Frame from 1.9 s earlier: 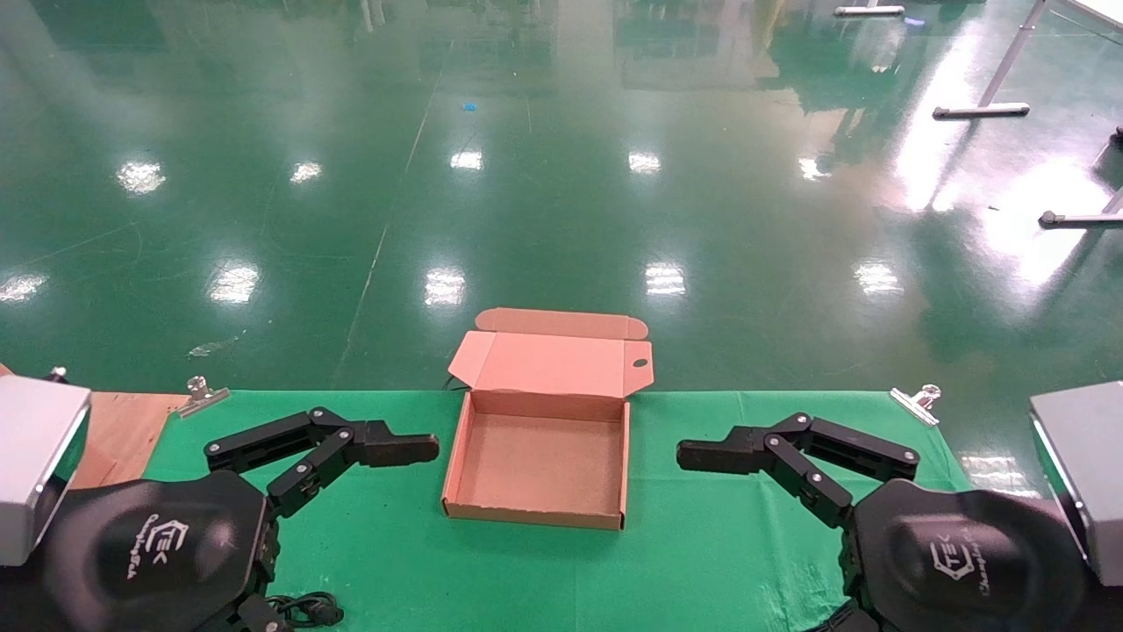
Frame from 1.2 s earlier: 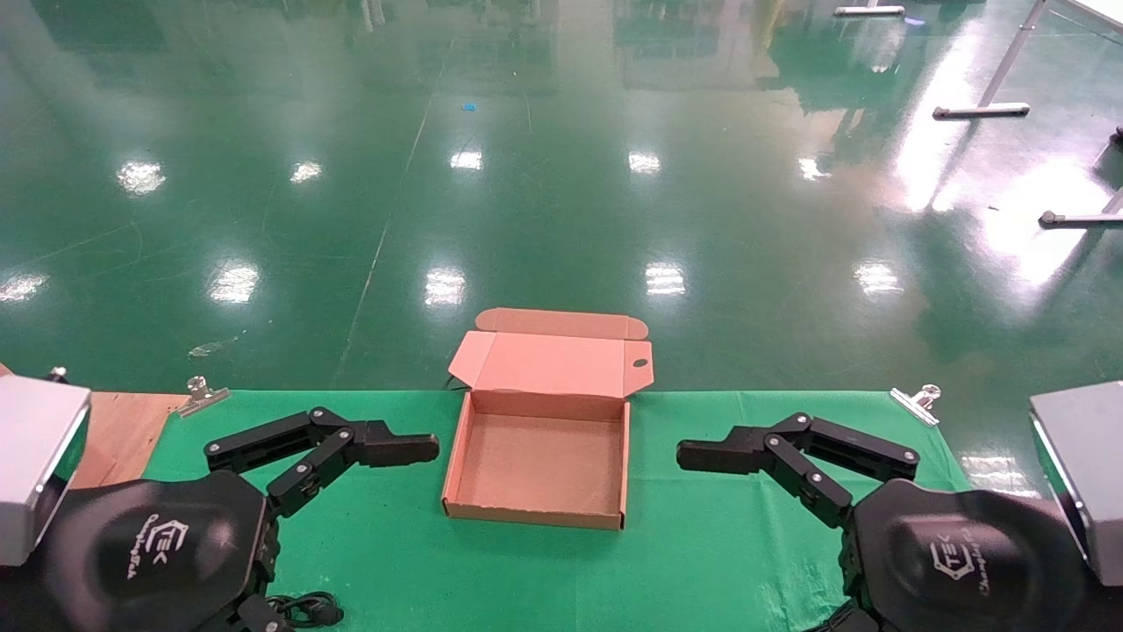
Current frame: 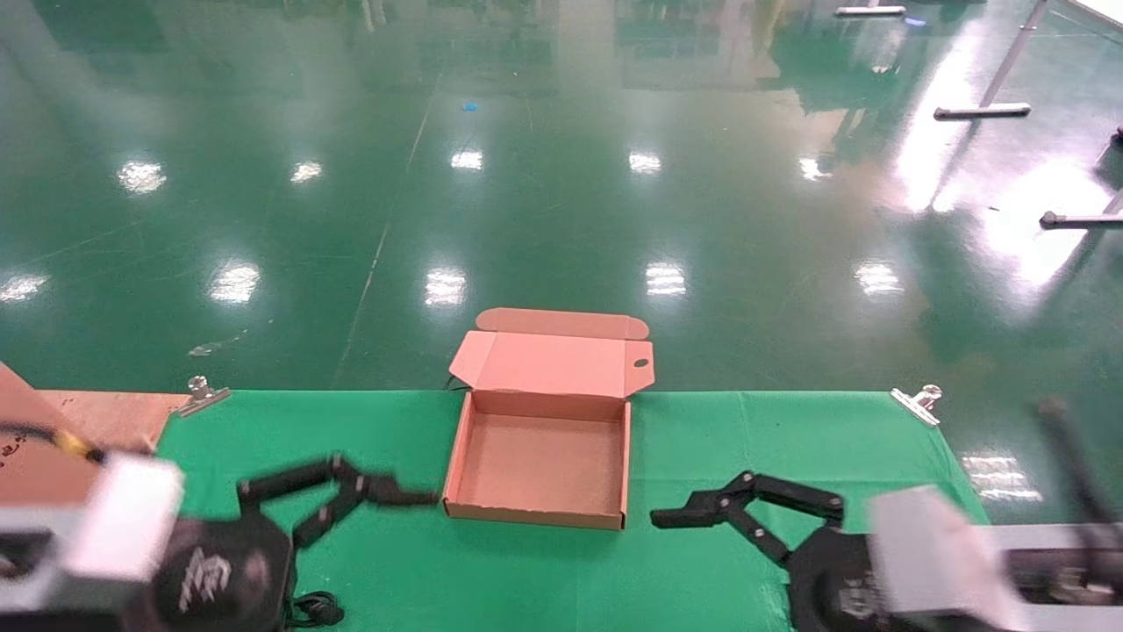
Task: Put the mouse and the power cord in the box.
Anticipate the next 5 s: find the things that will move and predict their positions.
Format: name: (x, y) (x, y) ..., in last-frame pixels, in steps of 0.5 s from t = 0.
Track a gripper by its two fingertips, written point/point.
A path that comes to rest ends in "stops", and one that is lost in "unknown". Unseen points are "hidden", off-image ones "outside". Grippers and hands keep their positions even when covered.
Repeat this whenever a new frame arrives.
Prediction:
black bundled power cord: (267, 614) (267, 614) (267, 614) (267, 614) (267, 614) (268, 609) (265, 589) (257, 548) (259, 474) (341, 288) (410, 295)
black wired mouse: hidden (948, 607) (948, 607) (948, 607) (948, 607) (948, 607) (932, 600) (892, 581) (805, 528) (662, 378) (626, 316)
robot's left gripper: outside/(420, 520) outside/(353, 563) outside/(290, 571) outside/(283, 571) outside/(277, 573) outside/(270, 571) (256, 622)/(267, 587) (262, 606)/(267, 591) (293, 469)/(295, 464) (360, 280)/(360, 277) (424, 291)/(424, 288)
robot's right gripper: outside/(675, 557) outside/(770, 582) outside/(821, 567) outside/(811, 579) outside/(812, 596) outside/(813, 607) outside/(816, 628) (817, 630)/(812, 623) (764, 486)/(762, 480) (649, 323)/(647, 318) (614, 276)/(612, 270)

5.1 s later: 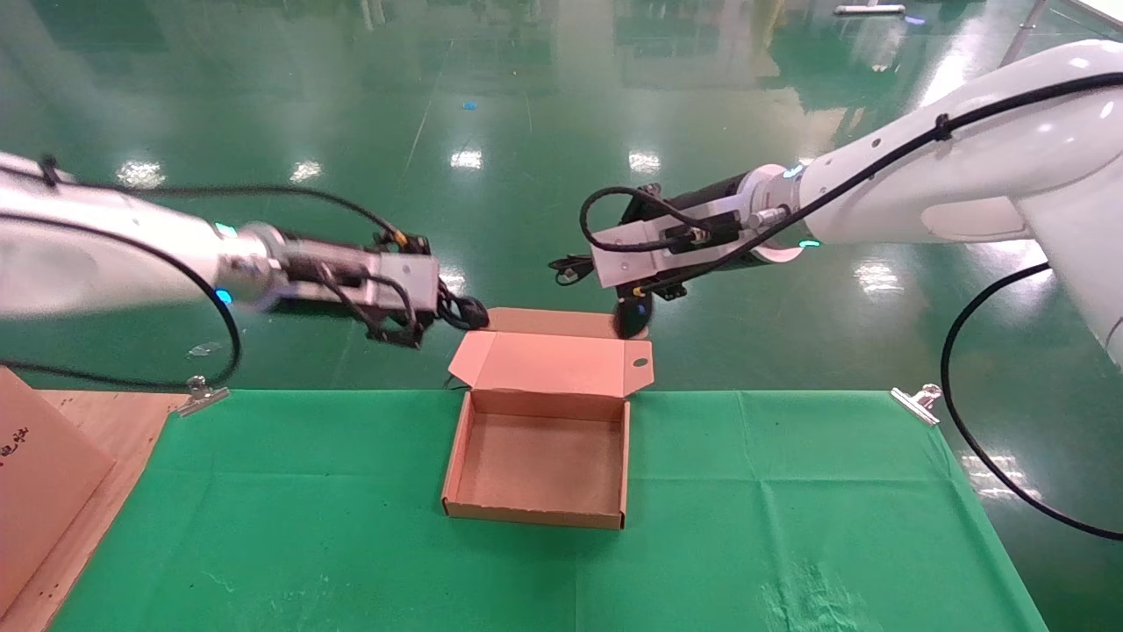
black bundled power cord: (423, 305) (514, 390) (539, 427) (537, 432) (553, 456) stops
black wired mouse: (623, 307) (643, 335) (650, 369) (640, 369) (619, 418) (590, 416) (551, 412) (551, 433) (558, 436) stops
robot's left gripper: (439, 306)/(440, 302) (533, 368)/(534, 365) (543, 415)/(544, 412) (544, 415)/(545, 408) (535, 412)/(538, 387) (489, 397)/(486, 344) (408, 427)/(400, 358) (370, 434)/(358, 364) (368, 434)/(356, 363) (371, 433)/(359, 362) (398, 423)/(377, 348)
robot's right gripper: (618, 278)/(616, 273) (640, 299)/(639, 294) (644, 322)/(642, 317) (631, 341)/(629, 336) (606, 363)/(604, 357) (567, 360)/(564, 355) (518, 361)/(516, 356) (538, 423)/(536, 418) (561, 439)/(558, 434) (560, 451)/(552, 434) (542, 523)/(536, 471)

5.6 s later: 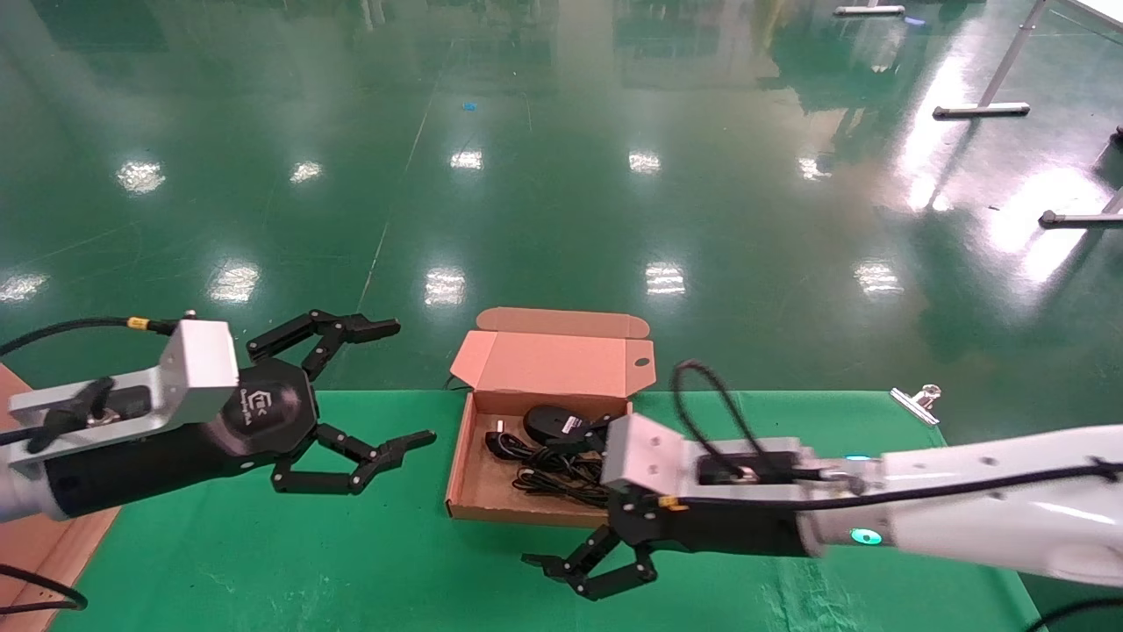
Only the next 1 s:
robot's left gripper: (420, 428)/(394, 341) (424, 479)/(406, 371) (417, 608)/(418, 454)
robot's right gripper: (532, 564)/(546, 477) (579, 578)/(598, 469) outside/(681, 494)

